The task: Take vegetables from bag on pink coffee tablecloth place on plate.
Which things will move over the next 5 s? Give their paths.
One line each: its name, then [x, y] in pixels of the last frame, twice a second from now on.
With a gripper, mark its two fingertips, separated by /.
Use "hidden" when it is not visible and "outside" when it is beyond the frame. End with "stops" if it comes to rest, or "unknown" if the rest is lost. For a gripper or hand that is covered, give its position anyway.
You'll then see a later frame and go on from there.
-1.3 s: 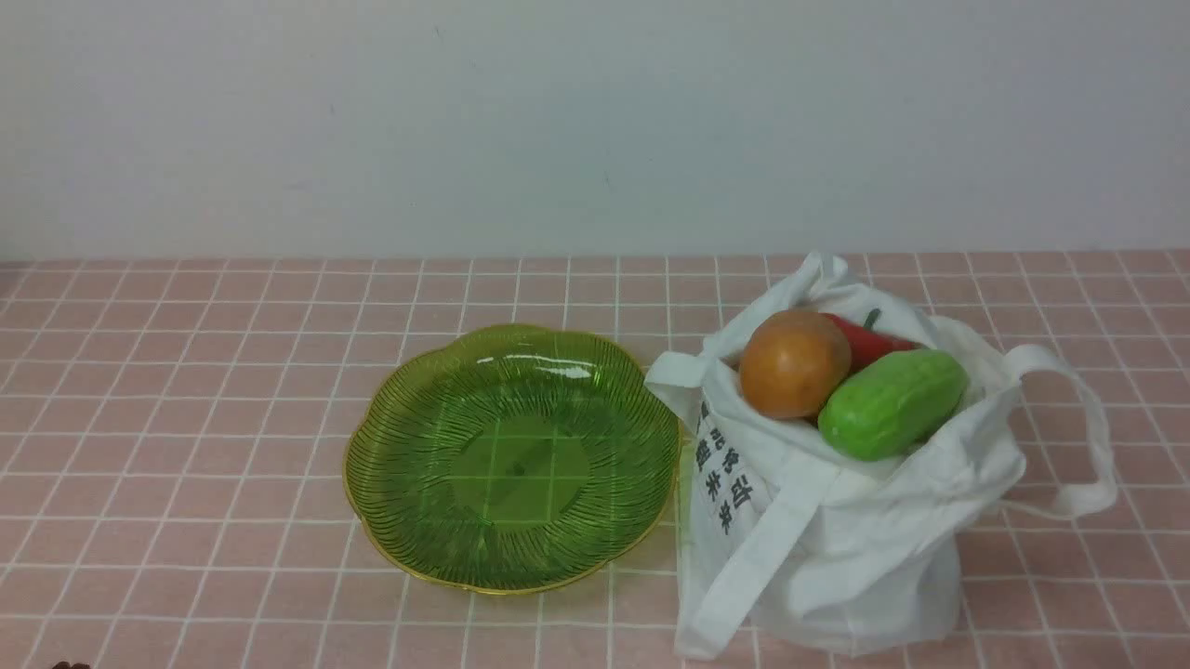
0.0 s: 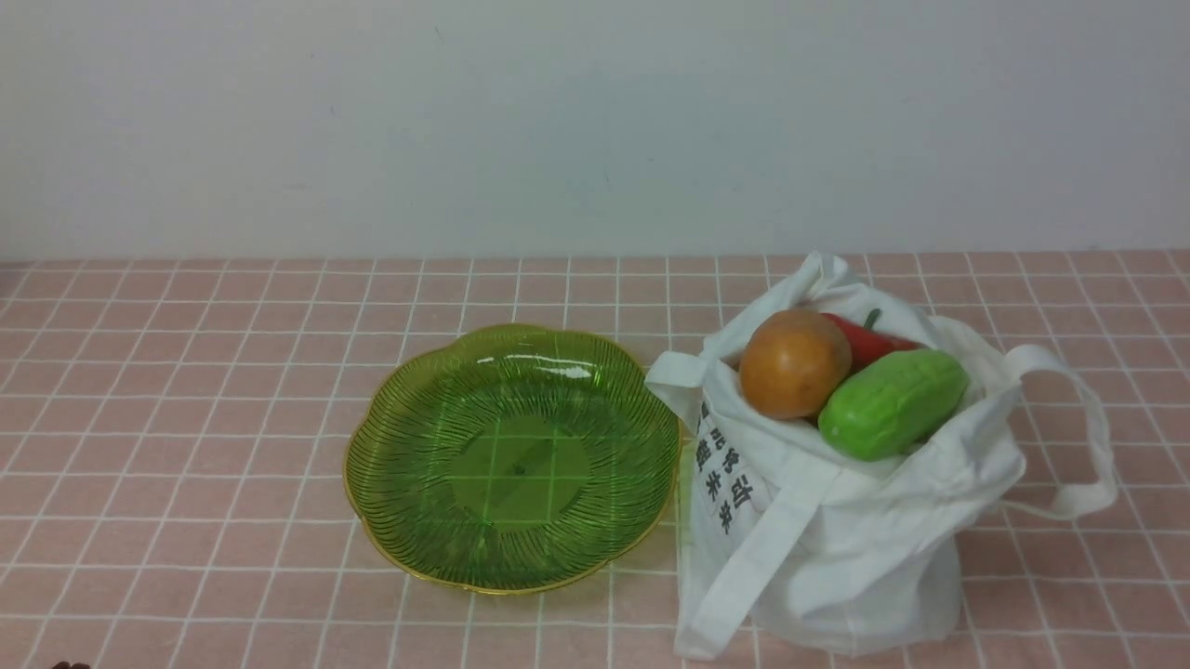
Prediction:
green cucumber: [892, 403] [892, 403] [892, 403] [892, 403] [890, 409] [891, 417] [909, 374] [845, 252] [537, 429] [530, 498] [515, 494]
robot's right gripper: outside outside [1175, 376]/[1175, 376] [972, 330]/[1001, 339] [880, 332]/[963, 363] [863, 376]/[946, 409] [889, 342]/[951, 364] [870, 113]/[932, 141] [493, 421]/[548, 400] [484, 450]/[552, 415] [598, 218]/[641, 192]

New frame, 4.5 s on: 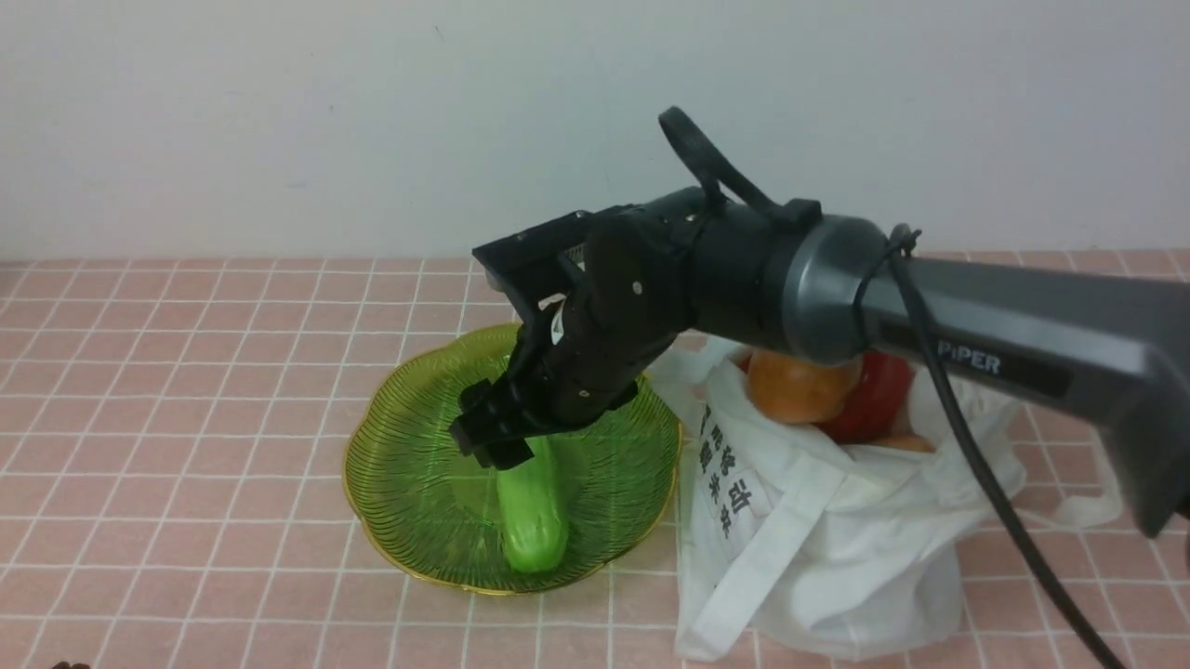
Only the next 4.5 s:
robot's right gripper: [484, 450]/[552, 415] [598, 218]/[641, 192] outside outside outside outside outside outside stops

